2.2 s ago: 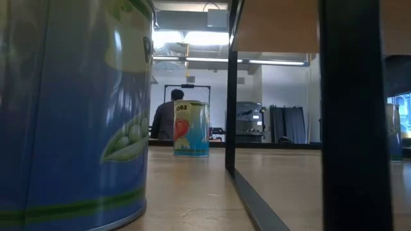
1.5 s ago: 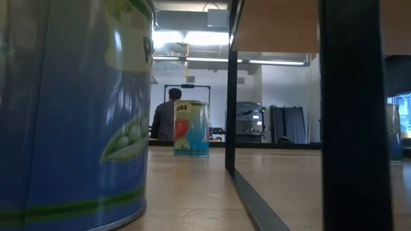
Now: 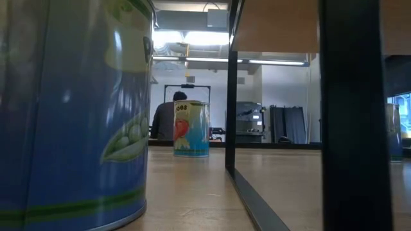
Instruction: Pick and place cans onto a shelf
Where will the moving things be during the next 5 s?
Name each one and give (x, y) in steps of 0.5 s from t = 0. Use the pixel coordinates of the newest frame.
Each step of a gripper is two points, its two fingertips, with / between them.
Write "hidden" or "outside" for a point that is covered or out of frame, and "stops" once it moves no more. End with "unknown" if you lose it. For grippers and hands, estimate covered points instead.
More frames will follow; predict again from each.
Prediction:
cherry can: hidden hidden (204, 80) (215, 118) (215, 130) stops
left gripper: outside outside (202, 60)/(200, 59) (216, 99)/(214, 98) (217, 110)/(215, 109) (220, 105)/(218, 104) (220, 73)/(217, 70) (201, 49)/(198, 45) outside outside outside

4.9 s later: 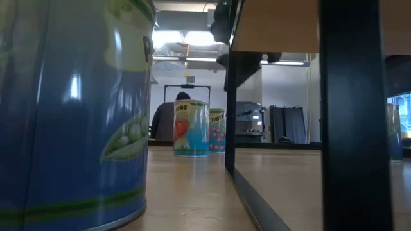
cherry can: (215, 131) (214, 131) (214, 130) (216, 123) (227, 86) (239, 50) hidden hidden hidden hidden hidden
right gripper: (225, 91)/(231, 91) (222, 99)/(228, 98) (219, 107)/(225, 105) (217, 114)/(222, 111) outside outside outside outside outside outside outside

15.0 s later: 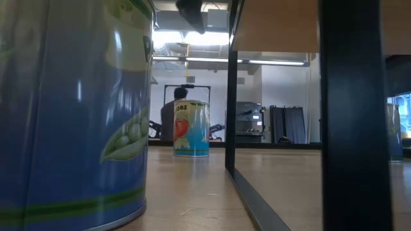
cherry can: hidden hidden hidden hidden hidden hidden hidden (219, 108) (248, 92) (263, 113) (257, 130)
left gripper: (201, 34)/(204, 32) (195, 63)/(200, 61) (188, 91)/(196, 90) (183, 115)/(193, 113) (185, 117)/(194, 116) (187, 120)/(194, 118) (192, 118)/(199, 115) (210, 98)/(217, 95) (237, 77)/(243, 74) (252, 93)/(256, 90) (248, 110)/(252, 107)

